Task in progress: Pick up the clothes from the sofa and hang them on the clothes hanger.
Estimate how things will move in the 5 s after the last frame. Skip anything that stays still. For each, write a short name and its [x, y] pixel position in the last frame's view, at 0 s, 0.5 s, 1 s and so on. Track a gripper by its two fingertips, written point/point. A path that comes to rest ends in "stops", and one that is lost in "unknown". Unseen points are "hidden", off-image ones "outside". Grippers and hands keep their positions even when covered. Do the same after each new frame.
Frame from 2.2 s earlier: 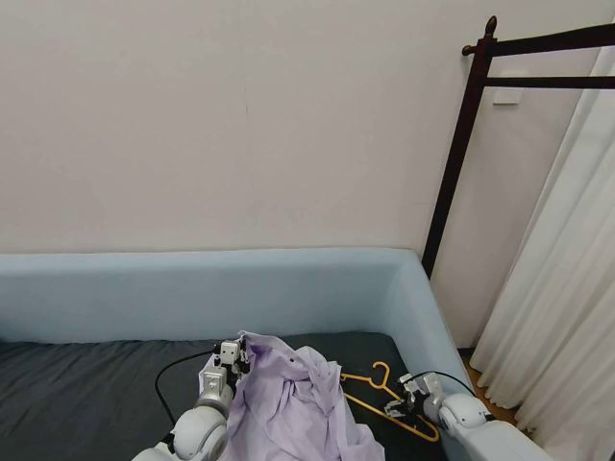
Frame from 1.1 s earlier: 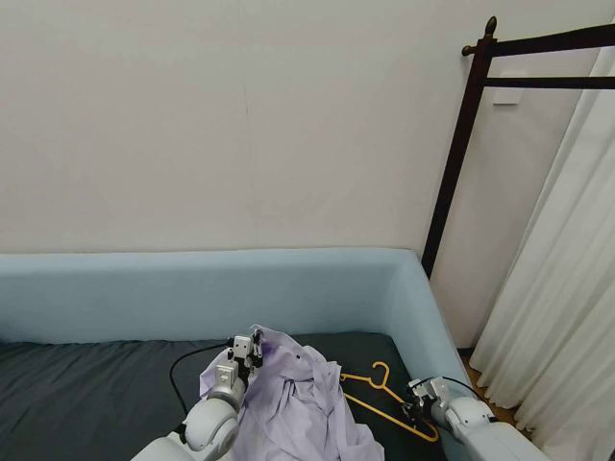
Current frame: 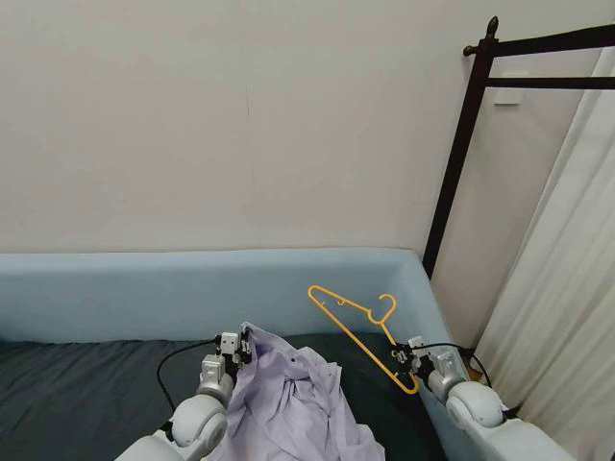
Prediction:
lavender shirt: [291, 405] [284, 402] [284, 402] [290, 404] [293, 404] [292, 402] [283, 399] [271, 398] [271, 389] [277, 386] [281, 384]
yellow plastic hanger: [366, 331] [359, 369] [323, 391] [313, 365] [309, 357] [313, 352] [308, 350] [303, 348] [307, 327] [308, 319] [313, 317]
robot's left gripper: [246, 332]/[246, 332] [241, 327]/[241, 327] [246, 329]/[246, 329] [252, 335]/[252, 335] [257, 335]/[257, 335] [270, 336]/[270, 336] [280, 327]/[280, 327] [291, 344]/[291, 344] [277, 352]/[277, 352] [286, 357]/[289, 357] [233, 357]/[256, 364]
robot's right gripper: [394, 344]/[393, 344] [397, 377]/[396, 378] [369, 402]/[368, 403] [359, 376]/[358, 377] [352, 365]/[350, 366] [353, 355]/[351, 356] [344, 349]/[343, 350] [328, 350]/[327, 351] [336, 326]/[335, 327] [335, 315]/[334, 316] [351, 314]/[349, 315]

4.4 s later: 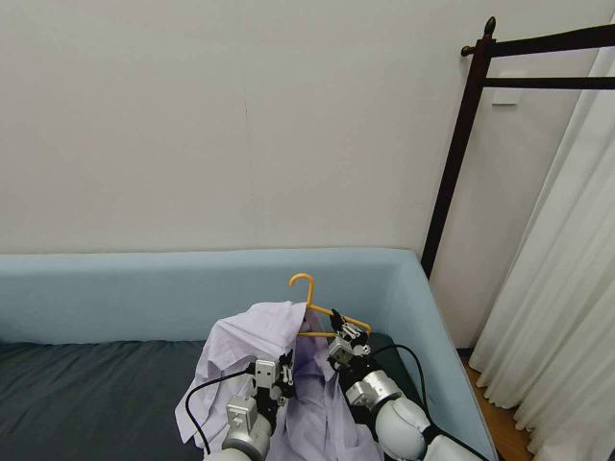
lavender shirt: [277, 386] [280, 385] [284, 383] [286, 383] [285, 384] [287, 384] [292, 383] [302, 379] [308, 373] stops
yellow plastic hanger: [307, 319] [312, 317] [317, 315] [319, 315] [318, 316] [324, 317] [334, 314] [341, 310] [344, 303] [348, 297] [355, 292]
robot's left gripper: [289, 354]/[289, 354] [242, 361]/[260, 367] [217, 344]/[252, 352] [211, 342]/[242, 348] [218, 344]/[230, 346] [224, 343]/[224, 343] [240, 336]/[240, 336] [259, 362]/[260, 362] [273, 376]/[273, 376] [274, 411]/[275, 412] [248, 381]/[273, 404]
robot's right gripper: [334, 313]/[333, 314] [349, 315]/[348, 316] [353, 316]/[352, 317] [351, 315]/[350, 316] [352, 317]/[350, 318] [354, 317]/[352, 318] [377, 318]/[376, 319] [377, 310]/[376, 311] [373, 306]/[372, 307] [372, 289]/[371, 290] [386, 288]/[384, 289]

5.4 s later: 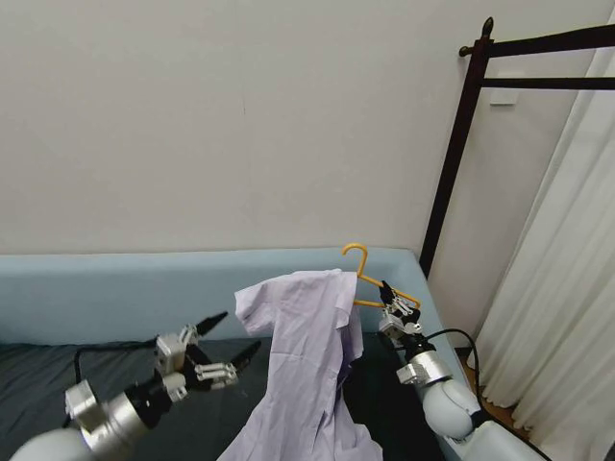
lavender shirt: [303, 367] [295, 367] [291, 368] [290, 369] [290, 370] [288, 371] [285, 373] [276, 381] [264, 393] [253, 396] [246, 399]
yellow plastic hanger: [353, 287] [339, 290] [331, 292] [329, 293] [327, 295] [325, 298] [320, 302] [296, 313] [263, 326] [250, 330] [242, 332]
robot's left gripper: [227, 320]/[258, 347] [234, 252]/[252, 273] [277, 255]/[283, 280] [284, 278]/[289, 302] [290, 293]/[293, 304] [291, 298]/[291, 300] [287, 298]/[287, 300] [263, 315]/[264, 317] [224, 345]/[225, 347] [208, 347]/[209, 349] [204, 346]/[205, 348]
robot's right gripper: [385, 286]/[383, 287] [363, 287]/[362, 288] [363, 287]/[362, 288] [361, 288]/[360, 289] [359, 291]/[358, 292] [357, 293]/[355, 294] [352, 298]/[348, 303] [364, 324]/[341, 342] [363, 364]/[336, 384] [336, 357]/[311, 375] [326, 354]/[309, 377]

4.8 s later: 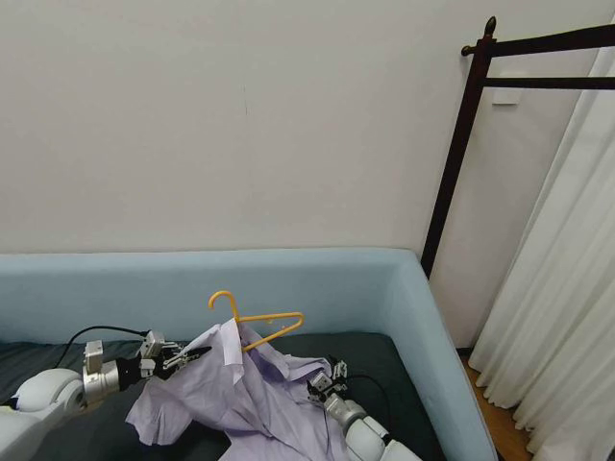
lavender shirt: [246, 399] [246, 399] [247, 399] [245, 399] [250, 393] [255, 382] [267, 363] [282, 332] [298, 296] [308, 276] [310, 286]
yellow plastic hanger: [241, 332] [242, 332] [244, 332] [241, 333] [234, 340] [229, 338] [252, 306] [274, 254] [293, 211] [307, 200] [313, 211]
robot's left gripper: [206, 346]/[207, 348] [206, 347]/[207, 349] [207, 348]/[208, 350] [206, 347]/[207, 349] [191, 352]/[192, 354] [190, 343]/[191, 346] [212, 315]/[213, 318] [247, 267]/[248, 269] [257, 214]/[259, 216] [267, 207]/[268, 210] [279, 228]/[280, 230]
robot's right gripper: [330, 358]/[309, 379] [321, 353]/[310, 375] [316, 358]/[312, 369] [312, 367]/[312, 367] [329, 337]/[329, 337] [334, 289]/[334, 289] [342, 269]/[342, 269] [343, 264]/[342, 264] [344, 285]/[343, 286] [373, 270]/[357, 279] [408, 245]/[369, 254]

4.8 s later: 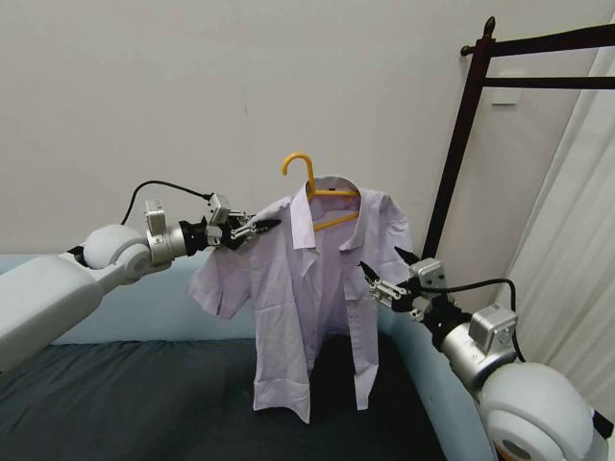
lavender shirt: [309, 283] [311, 290] [312, 296] [314, 300] [317, 301] [319, 301] [315, 305] [317, 313] [335, 326] [348, 337] [351, 344]
yellow plastic hanger: [312, 208] [315, 216] [318, 223] [320, 228] [321, 229] [321, 230] [315, 233] [317, 243] [332, 263] [346, 281] [352, 290]
robot's left gripper: [274, 220]/[275, 222] [282, 234]/[284, 237] [280, 235]/[281, 237] [280, 239]/[281, 241] [288, 244]/[289, 246] [281, 241]/[283, 243] [274, 243]/[275, 245] [275, 247]/[276, 249] [298, 267]/[299, 269] [303, 283]/[303, 286] [306, 290]/[306, 294]
robot's right gripper: [397, 251]/[366, 263] [397, 239]/[357, 248] [377, 239]/[354, 244] [371, 240]/[369, 240] [356, 228]/[356, 228] [348, 247]/[348, 247] [367, 250]/[348, 262] [417, 223]/[385, 252] [427, 246]/[408, 282] [412, 268]/[395, 304] [402, 285]/[394, 304]

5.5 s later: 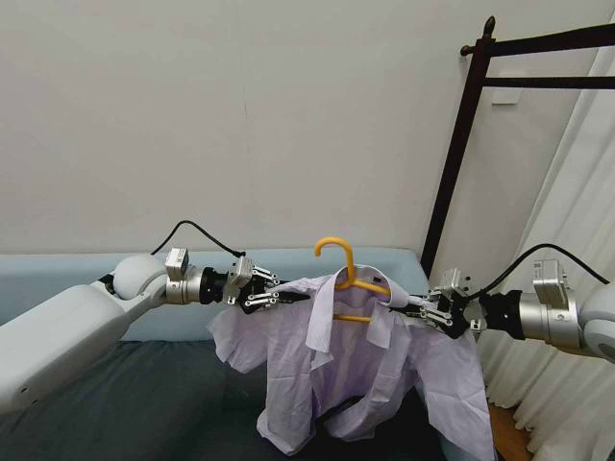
lavender shirt: [351, 350] [355, 336] [362, 312] [382, 324] [383, 326] [385, 326] [390, 324] [391, 323] [393, 320] stops
yellow plastic hanger: [348, 294] [353, 272] [370, 233] [384, 242] [387, 244] [389, 244] [393, 240] [395, 237] [396, 233] [395, 227] [399, 227]
robot's left gripper: [304, 293]/[304, 296] [299, 256]/[302, 279] [242, 190]/[264, 226] [267, 270]/[299, 298] [321, 275]/[351, 299] [336, 274]/[347, 283] [343, 276]/[343, 276] [343, 284]/[343, 284] [357, 299]/[362, 302] [382, 277]/[402, 291] [389, 278]/[407, 291]
robot's right gripper: [395, 302]/[394, 304] [397, 292]/[396, 293] [403, 266]/[402, 267] [416, 277]/[415, 277] [419, 280]/[418, 281] [421, 280]/[420, 280] [424, 277]/[423, 278] [427, 274]/[426, 274] [426, 270]/[425, 271] [427, 265]/[427, 266] [431, 266]/[430, 266]

